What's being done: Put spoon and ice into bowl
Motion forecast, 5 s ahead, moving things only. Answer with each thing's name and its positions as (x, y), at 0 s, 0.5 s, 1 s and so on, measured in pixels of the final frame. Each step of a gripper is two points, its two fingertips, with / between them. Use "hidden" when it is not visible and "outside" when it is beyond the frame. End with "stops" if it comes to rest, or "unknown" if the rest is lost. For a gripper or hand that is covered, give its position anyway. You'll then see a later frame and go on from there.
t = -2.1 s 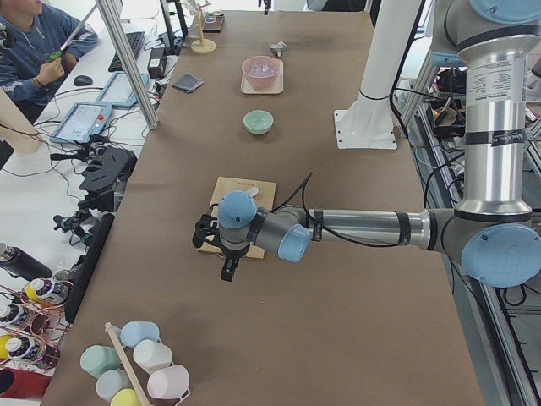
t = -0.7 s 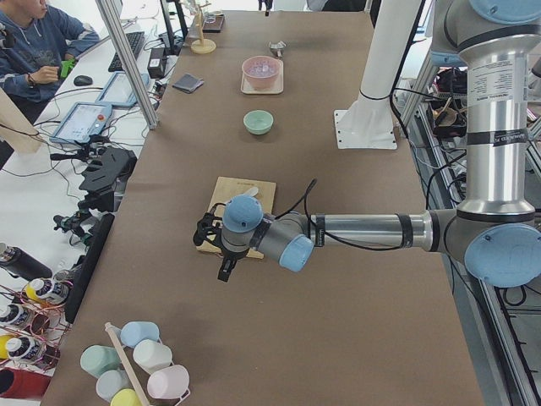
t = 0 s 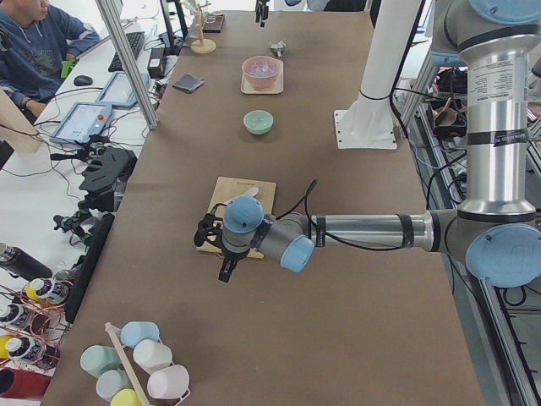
clear ice cube: (265, 69) (265, 69) (265, 69) (265, 69) (265, 69) (265, 69) (264, 69) (263, 70) (262, 80) (261, 99) (261, 107)
robot's left gripper: (227, 275)/(238, 248) (227, 274)/(238, 248) (227, 274)/(238, 248) (227, 274)/(238, 248) (227, 274)/(238, 248) (227, 274)/(238, 248) (227, 274)/(238, 247) (216, 259)/(226, 233) (213, 238)/(219, 211) (222, 208)/(224, 185) (238, 200)/(237, 181)
robot's right gripper: (262, 24)/(257, 19) (259, 46)/(255, 40) (263, 61)/(259, 55) (265, 67)/(261, 62) (266, 69)/(262, 64) (265, 68)/(263, 64) (265, 67)/(263, 65) (263, 66)/(261, 63) (263, 77)/(261, 74) (260, 98)/(259, 96) (258, 113)/(258, 110)

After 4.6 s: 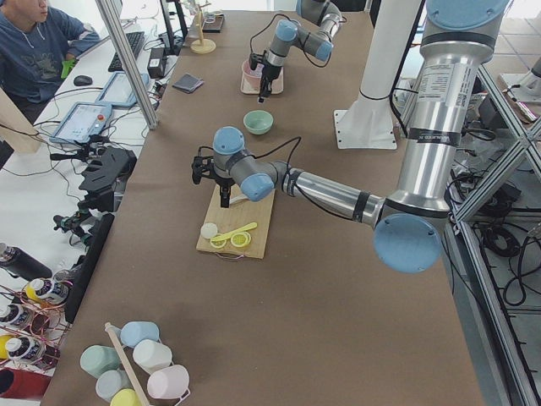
white spoon: (242, 197) (242, 197) (242, 197) (240, 190) (238, 183) (241, 159) (248, 122) hidden hidden hidden (253, 125)
clear ice cube: (260, 101) (261, 108) (261, 114) (260, 119) (259, 124) hidden hidden hidden hidden hidden (259, 126)
robot's left gripper: (224, 204)/(226, 182) (239, 200)/(238, 182) (237, 201)/(236, 186) (237, 204)/(236, 193) (236, 197)/(235, 194) (230, 157)/(230, 154) (241, 124)/(241, 121) (248, 120)/(248, 109) (230, 138)/(231, 121) (206, 185)/(216, 167) (215, 234)/(228, 211)
robot's right gripper: (260, 101)/(259, 98) (258, 114)/(258, 111) (260, 112)/(260, 106) (265, 89)/(263, 80) (261, 69)/(261, 62) (262, 49)/(261, 42) (265, 35)/(262, 27) (264, 29)/(261, 22) (261, 26)/(258, 18) (258, 21)/(254, 13) (258, 17)/(254, 10)

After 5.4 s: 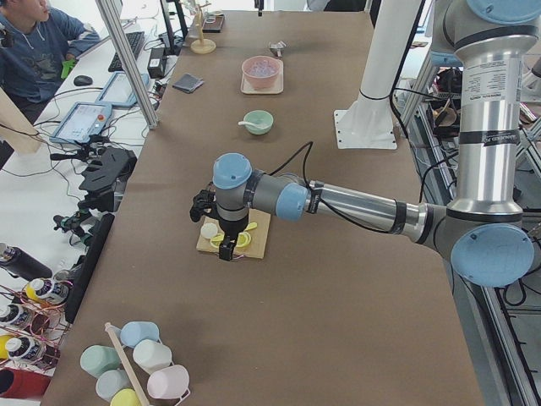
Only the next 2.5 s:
robot's left gripper: (229, 257)/(239, 232) (238, 272)/(246, 245) (243, 282)/(248, 253) (245, 288)/(250, 258) (245, 287)/(250, 257) (244, 284)/(249, 254)

